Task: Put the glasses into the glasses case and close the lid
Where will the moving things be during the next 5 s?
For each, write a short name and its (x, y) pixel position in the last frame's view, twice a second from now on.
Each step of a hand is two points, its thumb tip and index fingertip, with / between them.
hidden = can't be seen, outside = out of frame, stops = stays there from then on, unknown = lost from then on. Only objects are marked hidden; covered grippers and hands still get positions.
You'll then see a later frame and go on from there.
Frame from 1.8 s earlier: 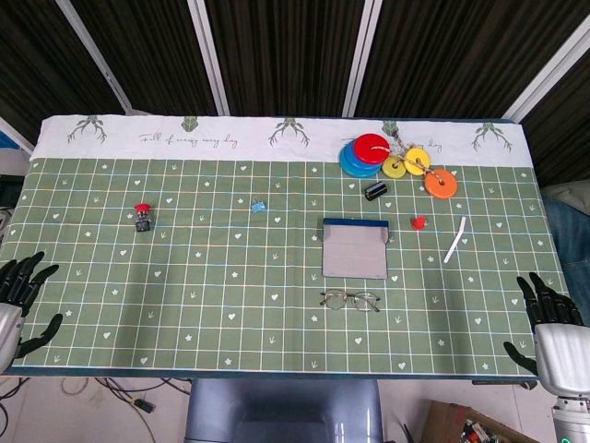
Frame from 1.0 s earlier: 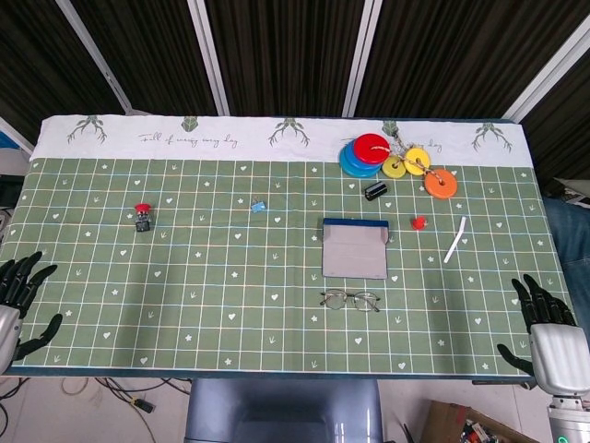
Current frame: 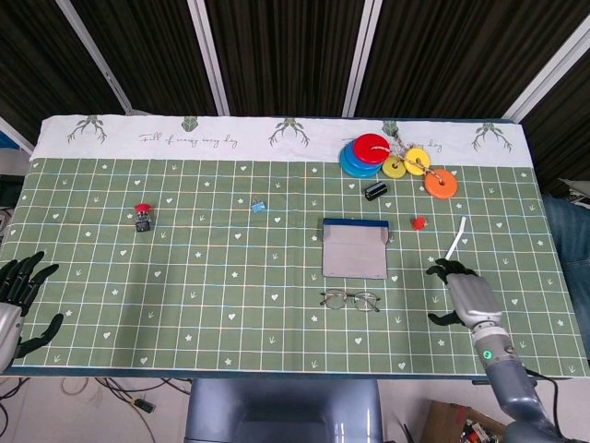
right robot hand: (429, 316)/(427, 272) (387, 310)/(386, 281) (361, 303)/(361, 282) (354, 298)/(354, 284) (351, 297)/(351, 286) (350, 296)/(350, 288) (349, 294)/(349, 289) (349, 293)/(349, 290) (348, 294)/(348, 290) (346, 295)/(346, 291) (344, 289)/(344, 284)

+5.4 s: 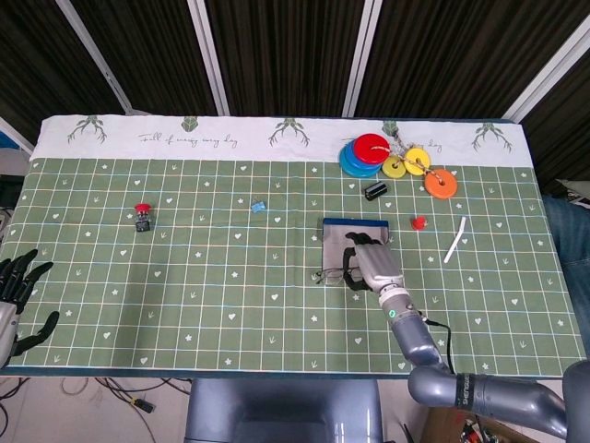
thin-framed glasses: (347, 275) (353, 246) (360, 235) (361, 236) (358, 239) stops
right robot hand: (346, 273)/(346, 269) (352, 245)/(352, 239) (360, 234)/(360, 230) (360, 236)/(360, 231) (357, 238)/(357, 233) (356, 236)/(356, 231) (356, 237)/(355, 229) (355, 239)/(353, 217) (355, 248)/(351, 214) (361, 260)/(354, 232) (362, 259)/(354, 234)

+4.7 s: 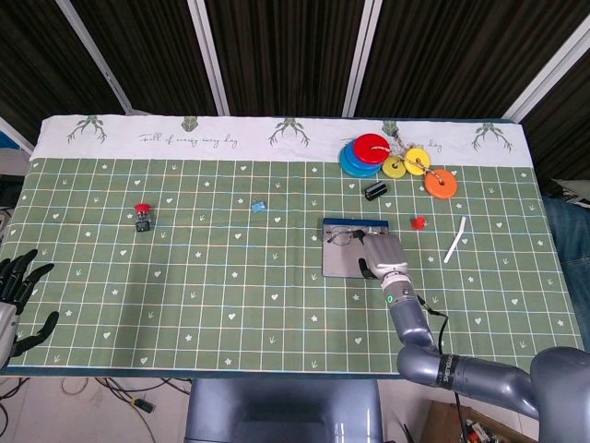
right robot hand: (361, 259)/(353, 234) (362, 258)/(354, 234) (363, 257)/(355, 233) (363, 256)/(355, 231) (362, 257)/(355, 230) (361, 273)/(353, 233) (357, 283)/(349, 234) (353, 285)/(346, 241) (354, 283)/(348, 246) (357, 282)/(351, 246) (358, 279)/(352, 246)

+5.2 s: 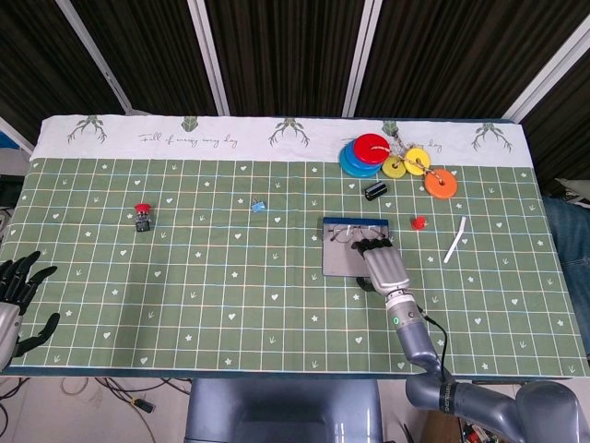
thin-framed glasses: (358, 234) (357, 228) (356, 223) (356, 219) (356, 219) (356, 219) (354, 223) (344, 243) (336, 251) hidden hidden
blue glasses case with grey lining: (355, 247) (355, 241) (354, 231) (353, 222) (353, 222) (353, 222) (352, 225) (343, 242) (337, 250) (336, 246) (338, 236)
right robot hand: (359, 278)/(352, 246) (360, 270)/(353, 247) (360, 257)/(352, 239) (355, 246)/(350, 230) (352, 243)/(349, 232) (351, 243)/(350, 236) (350, 245)/(349, 240) (343, 260)/(342, 255) (339, 263)/(338, 255) (337, 249)/(336, 236) (340, 238)/(338, 225)

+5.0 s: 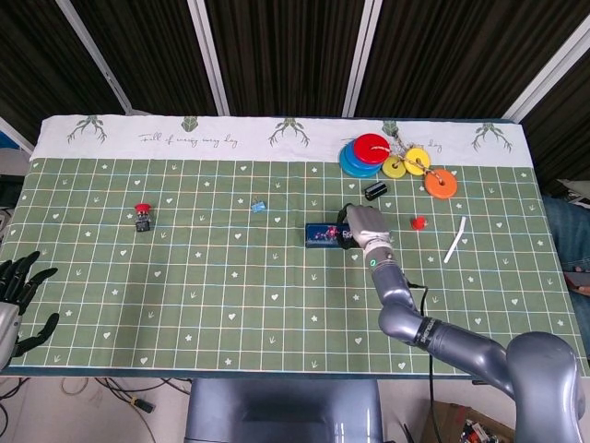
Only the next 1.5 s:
right robot hand: (340, 237)/(338, 224) (344, 233)/(337, 205) (353, 234)/(349, 181) (379, 252)/(381, 195)

